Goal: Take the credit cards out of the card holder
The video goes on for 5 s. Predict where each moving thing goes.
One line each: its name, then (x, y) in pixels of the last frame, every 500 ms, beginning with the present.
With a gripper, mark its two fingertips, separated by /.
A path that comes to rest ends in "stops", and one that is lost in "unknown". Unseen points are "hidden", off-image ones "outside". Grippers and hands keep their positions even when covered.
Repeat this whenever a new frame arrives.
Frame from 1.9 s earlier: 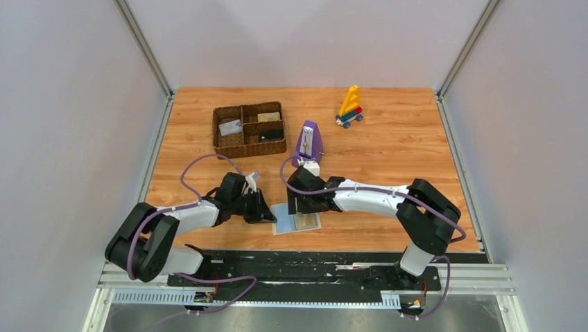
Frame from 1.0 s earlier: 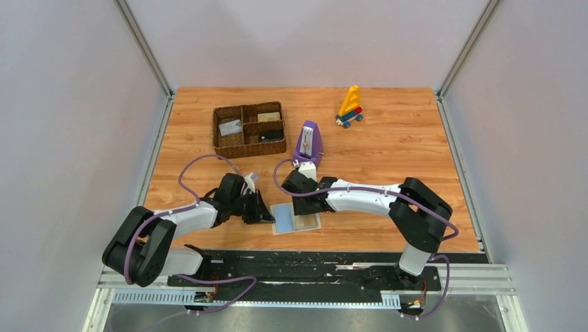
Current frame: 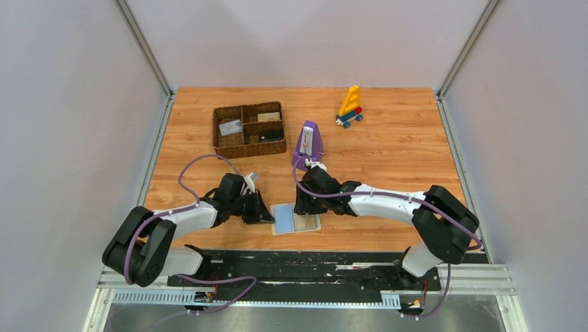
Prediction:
robot's right gripper: (296, 210)/(305, 209) (297, 208)/(308, 207) (295, 208)/(304, 208) (294, 211)/(303, 211) (293, 211)/(302, 211) (291, 210)/(299, 210) (281, 214)/(288, 215) (279, 212)/(285, 213) (286, 215)/(290, 215) stops

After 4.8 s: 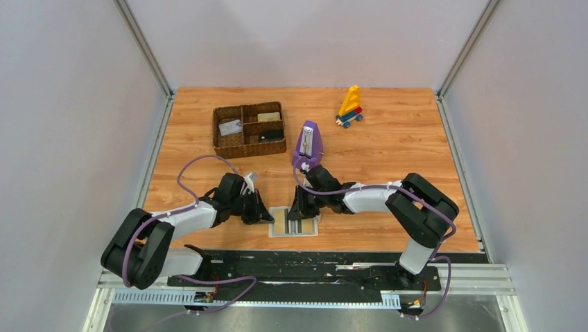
gold credit card: (305, 221) (303, 213) (300, 205) (292, 197) (288, 195) (287, 196) (288, 195) (288, 193) (292, 204) (294, 212) (296, 185)
robot's left gripper: (273, 221)/(274, 221) (273, 221)/(274, 221) (273, 205)/(278, 203) (274, 197)/(284, 192) (279, 192)/(286, 186) (282, 193)/(285, 191) (283, 193)/(283, 193) (279, 191)/(279, 191) (283, 198)/(283, 198) (282, 204)/(284, 205) (279, 185)/(284, 186)
robot's right gripper: (288, 217)/(289, 217) (294, 213)/(294, 213) (303, 201)/(303, 201) (298, 199)/(298, 199) (293, 201)/(293, 201) (290, 202)/(290, 202) (291, 208)/(304, 194) (305, 198)/(325, 183) (299, 199)/(308, 187) (290, 203)/(290, 203) (299, 174)/(299, 174)

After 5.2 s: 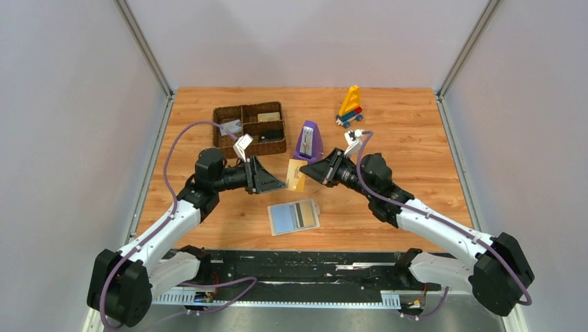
gold credit card: (297, 175) (294, 164) (296, 167) (298, 187) (299, 187) (299, 174) (300, 164) (300, 160) (297, 156) (280, 133) (264, 109)
robot's left gripper: (281, 184)/(285, 184) (284, 172)/(284, 172) (286, 175)/(286, 175) (286, 192)/(286, 192) (285, 192)/(287, 193) (283, 176)/(286, 176) (285, 166)/(285, 166) (286, 164)/(286, 164) (282, 158)/(282, 158) (263, 126)/(263, 126) (255, 109)/(255, 109)
robot's right gripper: (301, 168)/(301, 168) (299, 158)/(300, 159) (311, 170)/(318, 169) (306, 182)/(308, 178) (305, 180)/(305, 180) (307, 166)/(307, 166) (310, 160)/(310, 160) (310, 157)/(310, 157) (310, 159)/(315, 162) (318, 172)/(326, 169) (318, 175)/(328, 173)

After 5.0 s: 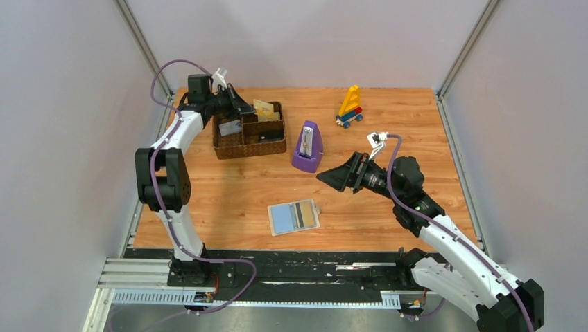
robot's left gripper: (255, 109)/(255, 109) (258, 109)/(258, 109) (259, 111)/(259, 111) (261, 114)/(261, 114) (260, 113)/(262, 110) (258, 113)/(263, 109) (258, 114)/(263, 109) (262, 141)/(268, 138) (271, 198)/(277, 196) (276, 212)/(280, 210) (275, 216)/(279, 215)
robot's right gripper: (318, 175)/(328, 173) (314, 175)/(326, 176) (311, 175)/(324, 177) (311, 174)/(324, 176) (311, 173)/(324, 175) (310, 173)/(324, 176) (313, 173)/(329, 177) (311, 196)/(323, 199) (299, 209)/(311, 211) stops

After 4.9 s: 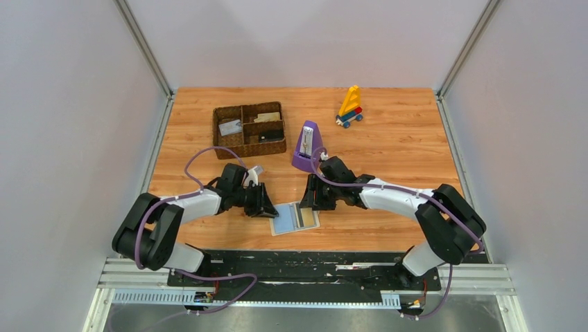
robot's left gripper: (275, 216)/(279, 215) (275, 216)/(279, 215) (275, 217)/(279, 215) (275, 217)/(279, 215) (275, 217)/(279, 215) (275, 217)/(279, 215) (275, 217)/(279, 215) (275, 217)/(279, 215) (275, 217)/(279, 215) (273, 216)/(277, 214) (268, 204)/(273, 202)
robot's right gripper: (301, 206)/(311, 207) (302, 207)/(312, 209) (300, 207)/(308, 208) (299, 207)/(307, 207) (305, 206)/(313, 207) (303, 208)/(310, 208) (304, 208)/(310, 208) (300, 207)/(307, 208) (295, 209)/(301, 209) (288, 206)/(293, 206) (278, 211)/(282, 212)

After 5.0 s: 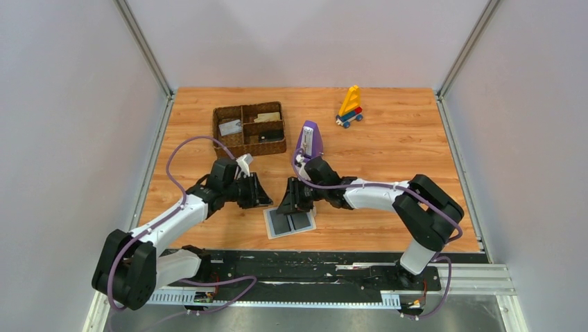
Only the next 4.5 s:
robot's left gripper: (268, 204)/(273, 202) (269, 214)/(272, 213) (268, 215)/(271, 214) (272, 220)/(273, 219) stops
robot's right gripper: (278, 211)/(282, 212) (282, 211)/(286, 211) (282, 214)/(288, 214) (284, 216)/(289, 216) (289, 217)/(289, 217) (294, 217)/(294, 217) (294, 215)/(296, 215) (290, 215)/(293, 215) (290, 216)/(291, 216) (297, 213)/(297, 213)

